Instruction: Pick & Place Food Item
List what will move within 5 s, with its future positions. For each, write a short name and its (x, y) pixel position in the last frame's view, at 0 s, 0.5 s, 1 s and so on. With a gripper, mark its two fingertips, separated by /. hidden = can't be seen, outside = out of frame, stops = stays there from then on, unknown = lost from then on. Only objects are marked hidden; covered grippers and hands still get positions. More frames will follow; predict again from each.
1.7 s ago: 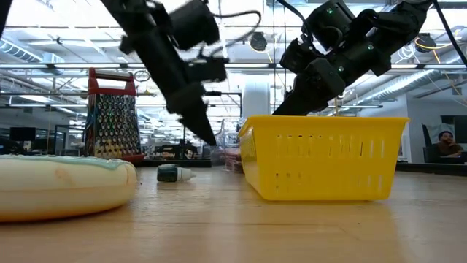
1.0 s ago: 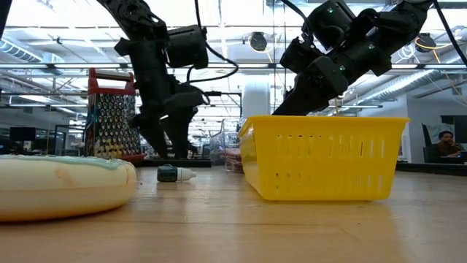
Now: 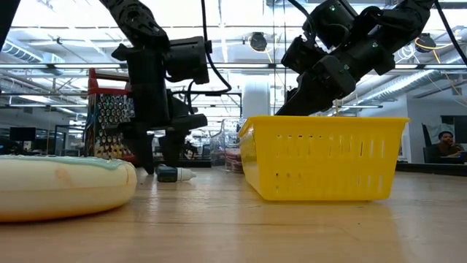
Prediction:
small dark bottle with white cap: (165, 169) (181, 136) (197, 103) (226, 105) (254, 107) (267, 110) (270, 119) hidden hidden hidden hidden
robot's left gripper: (147, 182)/(167, 182) (154, 179)/(159, 180) (201, 109)/(205, 106) (263, 82)/(266, 77) (272, 109)/(276, 106) (272, 110)/(277, 105) (272, 109)/(276, 106) (271, 130)/(276, 127) (275, 121)/(284, 113) (192, 108)/(197, 94) (61, 151)/(65, 146)
robot's right gripper: (276, 121)/(270, 126) (275, 121)/(270, 126) (280, 86)/(274, 96) (296, 52)/(285, 67) (297, 55)/(286, 69) stops

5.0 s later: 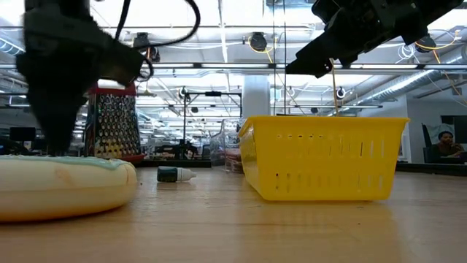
small dark bottle with white cap: hidden hidden hidden hidden hidden hidden hidden hidden (150, 158) (194, 137) (237, 117)
robot's left gripper: (61, 151)/(65, 146) (49, 192)/(25, 191) (100, 185)/(78, 190) (129, 175)/(112, 181) (123, 146)/(125, 144) (110, 171)/(130, 169) (94, 176)/(114, 176) (107, 175)/(112, 175) (147, 160)/(150, 160) (241, 100)/(245, 97) (258, 89)/(261, 85)

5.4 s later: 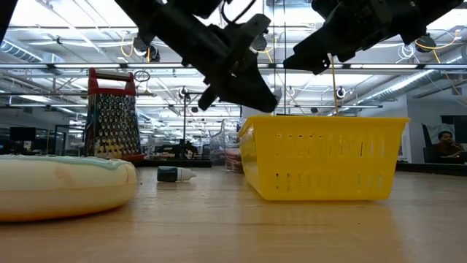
small dark bottle with white cap: (272, 101) (277, 112) hidden hidden hidden hidden hidden hidden hidden hidden hidden
small dark bottle with white cap: (176, 175) (176, 175) (176, 175) (176, 175) (176, 175) (183, 168) (190, 162) (211, 141) (254, 106) (278, 102) (277, 107)
robot's left gripper: (270, 105)/(274, 102) (276, 116)/(279, 113) (275, 114)/(286, 105) (204, 112)/(208, 103) (175, 150)/(176, 153) (178, 170)/(181, 173) (179, 171)/(179, 172) (216, 134)/(216, 134) (255, 101)/(256, 101) (276, 96)/(278, 95) (280, 104)/(281, 103)
robot's right gripper: (294, 50)/(284, 64) (295, 50)/(284, 65) (295, 50)/(284, 65) (298, 57)/(287, 71) (298, 56)/(287, 70) (298, 56)/(287, 70) (298, 56)/(287, 70) (298, 56)/(287, 70) (298, 56)/(287, 70) (297, 56)/(287, 70) (301, 61)/(289, 74)

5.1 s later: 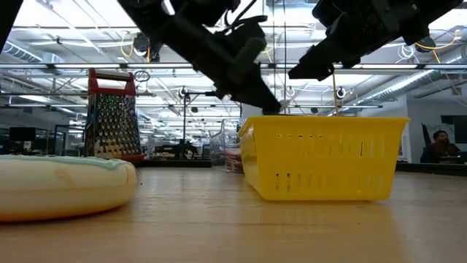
small dark bottle with white cap: (276, 108) (265, 103) (260, 94) (274, 104) hidden hidden hidden hidden hidden hidden hidden
robot's left gripper: (276, 105)/(278, 105) (281, 97)/(283, 96) (260, 78)/(260, 76) (265, 116)/(267, 115) (276, 117)/(278, 116) (266, 109)/(274, 101) (92, 103)/(85, 80) outside outside outside (46, 129)/(44, 127)

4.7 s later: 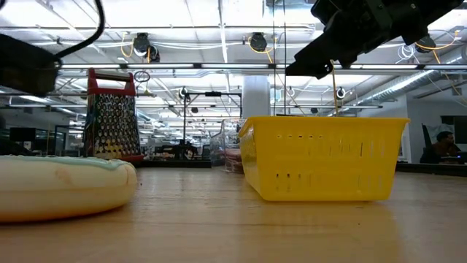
chocolate-frosted donut: hidden (139, 93) (225, 69) (233, 67) (257, 68) (280, 70) (291, 90) (293, 123) (291, 138) (286, 143) (279, 145)
robot's left gripper: outside (146, 88)/(146, 87) (222, 61)/(223, 61) (232, 57)/(233, 57) (234, 52)/(236, 51) (221, 6)/outside (214, 24)/(223, 11) (212, 31)/(220, 19) stops
robot's right gripper: (296, 58)/(287, 71) (287, 46)/(280, 64) (246, 39)/(245, 60) (242, 50)/(244, 70) (244, 62)/(244, 64) (255, 43)/(255, 45) (309, 115)/(308, 116) (306, 123)/(303, 128) (311, 121)/(302, 134) (310, 125)/(297, 136) (297, 124)/(288, 131)

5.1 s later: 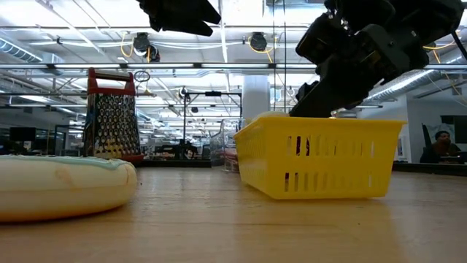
light-blue-frosted donut: (33, 188) (33, 188) (33, 188) (33, 188) (36, 183) (38, 179) (81, 150) (150, 103) (207, 66) (214, 65) (220, 64)
robot's left gripper: (212, 32)/(220, 19) (212, 32)/(220, 19) (213, 28)/(215, 8) (105, 129)/(89, 92) (105, 163)/(78, 127) (102, 179)/(73, 158) (95, 177)/(67, 162) (132, 137)/(130, 136) (200, 48)/(200, 49) (209, 51)/(209, 51) (210, 51)/(210, 52)
robot's right gripper: (294, 119)/(285, 126) (282, 114)/(275, 116) (283, 85)/(275, 90) (287, 26)/(279, 35) (287, 27)/(279, 35) (289, 32)/(281, 39) (288, 32)/(281, 39) (287, 31)/(280, 40) (258, 51)/(259, 63) (239, 29)/(243, 57) (221, 46)/(230, 65)

